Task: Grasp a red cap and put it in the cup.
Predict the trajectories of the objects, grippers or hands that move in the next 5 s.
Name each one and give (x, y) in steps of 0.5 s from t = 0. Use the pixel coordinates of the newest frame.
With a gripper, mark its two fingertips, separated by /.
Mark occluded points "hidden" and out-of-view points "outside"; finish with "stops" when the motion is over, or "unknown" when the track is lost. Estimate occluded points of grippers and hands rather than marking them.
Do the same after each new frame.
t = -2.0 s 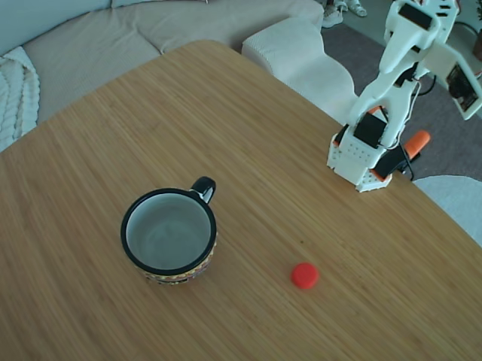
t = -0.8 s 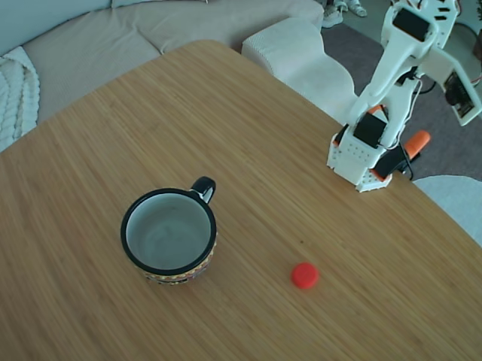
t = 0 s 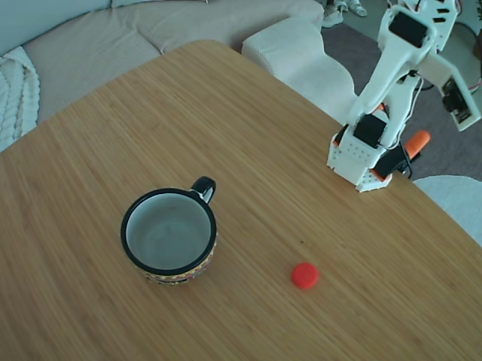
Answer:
gripper: (369, 109)/(367, 116) (359, 173)/(359, 170) (373, 252)/(372, 238) (335, 262)/(339, 248) (314, 267)/(319, 253) (320, 281)/(323, 267) (325, 293)/(327, 278) (303, 290)/(310, 259) (295, 297)/(303, 267) (305, 291)/(315, 246) (313, 272)/(322, 229)

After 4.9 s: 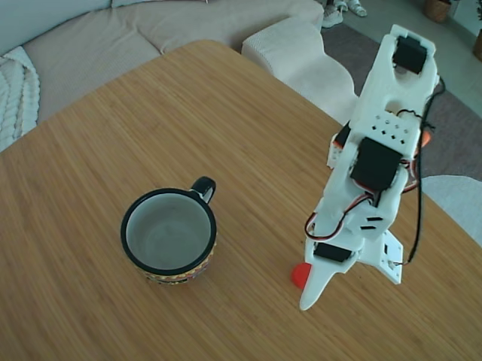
gripper: (311, 276)/(321, 233) (315, 264)/(325, 222) (317, 267)/(326, 225) (319, 270)/(327, 228) (308, 265)/(321, 225) (306, 264)/(319, 224) (305, 265)/(319, 225) (302, 265)/(317, 225) (303, 271)/(317, 230) stops

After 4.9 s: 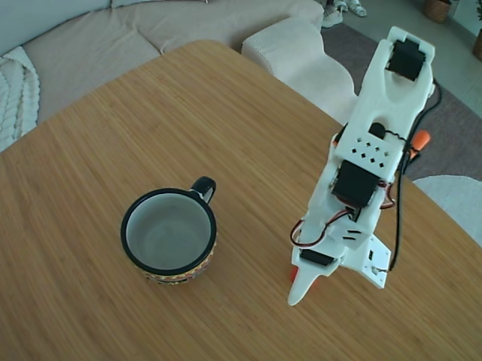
red cap: (304, 275) (304, 275) (304, 275) (305, 271) (304, 270) (298, 249) (276, 184) (238, 148) (198, 152) (182, 193) (178, 229)
gripper: (303, 271)/(317, 230) (308, 275)/(320, 233) (309, 276)/(321, 234) (307, 279)/(314, 256) (307, 280)/(312, 266) (300, 264)/(306, 249) (277, 201)/(287, 193) (228, 147)/(244, 146) (187, 152)/(205, 152) (170, 203)/(188, 198) (171, 236)/(188, 228)

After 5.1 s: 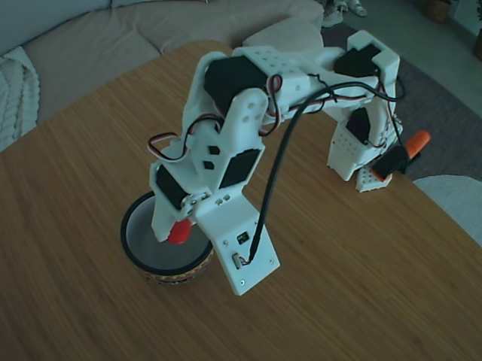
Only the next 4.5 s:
red cap: (176, 230) (175, 231) (173, 238) (176, 256) stops
gripper: (168, 237)/(186, 229) (166, 238)/(183, 230) (166, 238)/(189, 227) (167, 239)/(192, 227) (219, 208)/(242, 196) (273, 165)/(288, 160) (312, 145)/(317, 144) (317, 129)/(319, 130) (325, 124)/(327, 125) (327, 121)/(328, 122)

